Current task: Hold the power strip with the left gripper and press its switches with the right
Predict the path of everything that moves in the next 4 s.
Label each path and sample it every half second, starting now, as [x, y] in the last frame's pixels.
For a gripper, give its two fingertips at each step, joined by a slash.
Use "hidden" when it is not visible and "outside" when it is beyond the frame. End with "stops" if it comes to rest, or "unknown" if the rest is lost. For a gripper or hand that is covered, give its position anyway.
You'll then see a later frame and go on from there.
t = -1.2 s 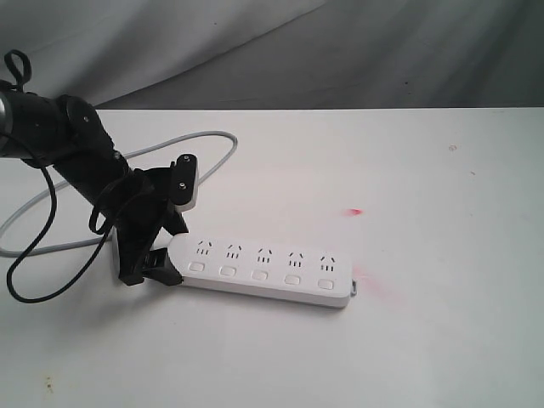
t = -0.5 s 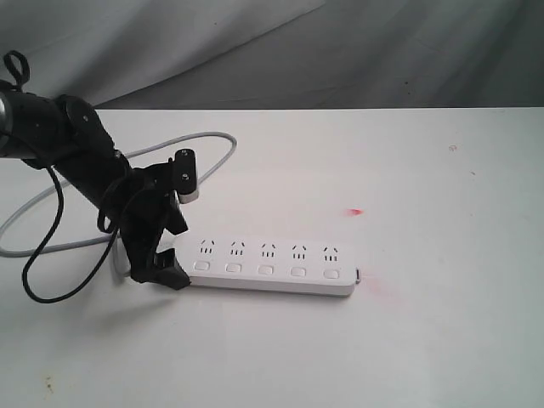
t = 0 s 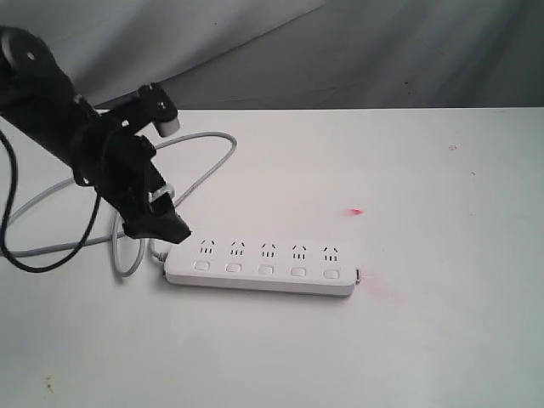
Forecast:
robot's left gripper: [132, 180]/[163, 224] [61, 55]/[66, 60] outside outside outside outside stops

